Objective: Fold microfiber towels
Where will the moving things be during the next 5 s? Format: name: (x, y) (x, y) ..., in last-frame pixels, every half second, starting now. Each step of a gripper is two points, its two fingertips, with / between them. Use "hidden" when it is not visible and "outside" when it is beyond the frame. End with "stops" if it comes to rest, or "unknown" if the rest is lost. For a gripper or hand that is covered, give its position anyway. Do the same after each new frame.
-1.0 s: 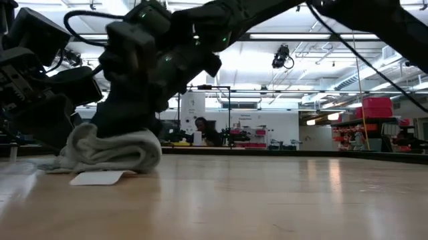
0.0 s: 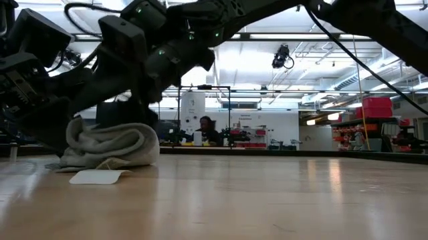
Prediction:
grey waffle towel: (108, 147) (107, 149) (105, 151) (106, 152) (119, 149) (132, 146) stops
robot's left gripper: (76, 165)/(76, 165) (77, 165)/(77, 165) (77, 165)/(77, 164) (44, 156)/(35, 144) (59, 90)/(49, 74) (76, 81)/(67, 66) (87, 78)/(78, 65) (80, 21)/(73, 10) (88, 12)/(82, 1) (102, 49)/(97, 40) (89, 17)/(77, 3)
robot's right gripper: (74, 111)/(91, 138) (82, 97)/(83, 98) (86, 142)/(86, 142) (81, 171)/(81, 171) (74, 149)/(77, 153) (81, 14)/(90, 50) (137, 91)/(144, 100) outside outside outside/(380, 2) (385, 46)/(374, 59)

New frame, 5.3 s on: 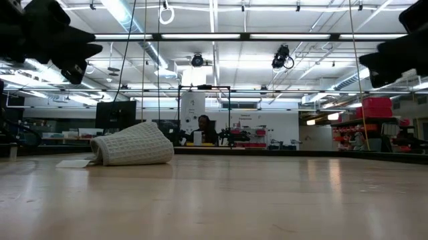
robot's left gripper: (99, 48)/(91, 38) (110, 65)/(106, 59) (111, 69)/(108, 64) (112, 69)/(109, 64) (110, 71)/(107, 66) (110, 69)/(106, 63) stops
robot's right gripper: (381, 50)/(363, 62) (325, 74)/(316, 81) (330, 80)/(321, 86) (344, 50)/(332, 55) (379, 42)/(363, 50) (396, 41)/(373, 50) outside/(380, 2) outside outside outside outside

